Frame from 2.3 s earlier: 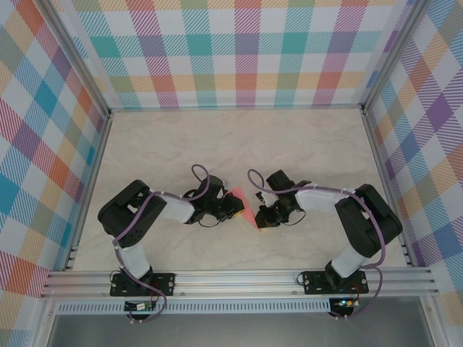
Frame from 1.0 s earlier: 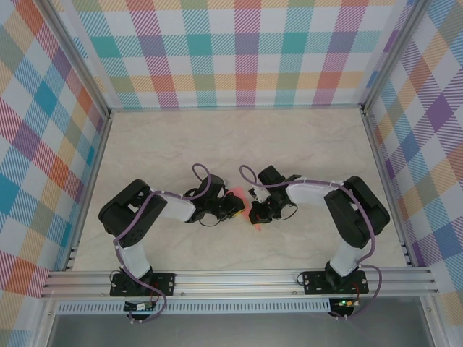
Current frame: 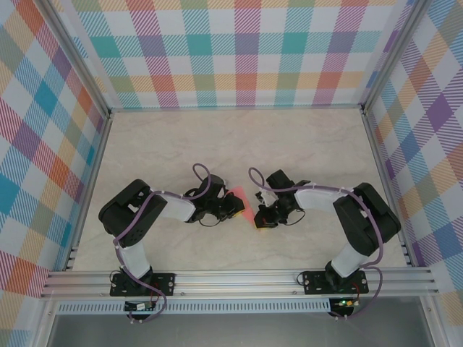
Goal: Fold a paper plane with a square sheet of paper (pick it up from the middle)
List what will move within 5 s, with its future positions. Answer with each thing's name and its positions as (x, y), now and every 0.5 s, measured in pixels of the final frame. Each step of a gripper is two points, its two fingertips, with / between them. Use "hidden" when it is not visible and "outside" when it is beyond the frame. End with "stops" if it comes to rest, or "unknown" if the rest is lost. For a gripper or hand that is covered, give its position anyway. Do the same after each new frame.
robot's left gripper: (243, 209)/(244, 208) (243, 209)/(244, 208) (243, 209)/(244, 208) (243, 209)/(244, 208) (242, 208)/(245, 207) (237, 198)/(241, 197) (233, 196)/(236, 195) (225, 193)/(227, 192) (219, 180)/(221, 179) (244, 208)/(244, 208) (241, 208)/(241, 208)

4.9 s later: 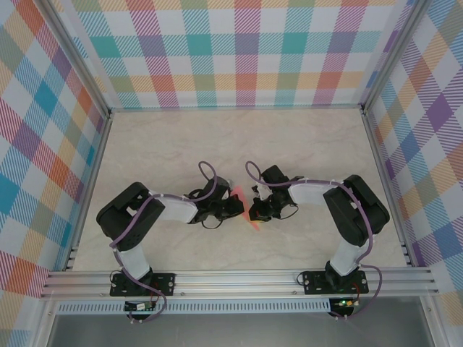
pink folded paper plane: (240, 203) (240, 203) (240, 203) (240, 203) (240, 203) (240, 203) (238, 203) (236, 204) (233, 204) stops
robot's left gripper: (242, 209)/(242, 209) (225, 195)/(225, 195) (211, 179)/(212, 178) (216, 196)/(233, 190) (226, 208)/(246, 200) (231, 210)/(244, 204) (237, 204)/(237, 204) (236, 197)/(236, 197) (225, 207)/(225, 207) (222, 208)/(222, 208) (221, 208)/(221, 208)
robot's right gripper: (250, 221)/(250, 221) (250, 221)/(250, 221) (250, 219)/(251, 219) (253, 191)/(270, 194) (267, 191)/(291, 197) (269, 192)/(292, 199) (269, 193)/(292, 200) (263, 192)/(284, 198) (246, 202)/(260, 203) (230, 211)/(242, 209) (230, 215)/(241, 214)

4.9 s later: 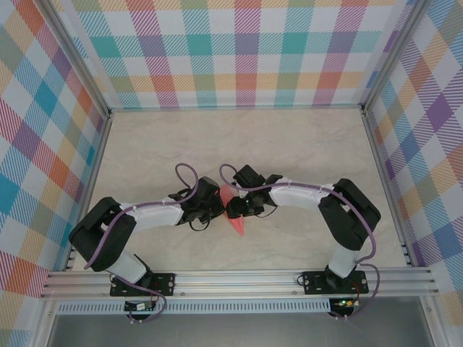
pink folded paper plane: (230, 205) (235, 205) (240, 205) (245, 205) (248, 204) (246, 179) (245, 165) stops
robot's left gripper: (221, 208)/(221, 208) (221, 208)/(221, 208) (204, 205)/(214, 199) (193, 210)/(211, 201) (192, 212)/(211, 202) (187, 213)/(209, 201) (184, 213)/(207, 201) (179, 201)/(203, 189) (145, 171)/(170, 161) (121, 185)/(146, 174) (140, 175)/(165, 170)
robot's right gripper: (230, 215)/(242, 213) (230, 215)/(236, 214) (244, 209)/(245, 209) (246, 210)/(251, 209) (248, 209)/(251, 209) (244, 185)/(245, 185) (245, 171)/(247, 171) (240, 167)/(252, 167) (289, 142)/(316, 149) (324, 169)/(349, 178) (314, 166)/(339, 170)

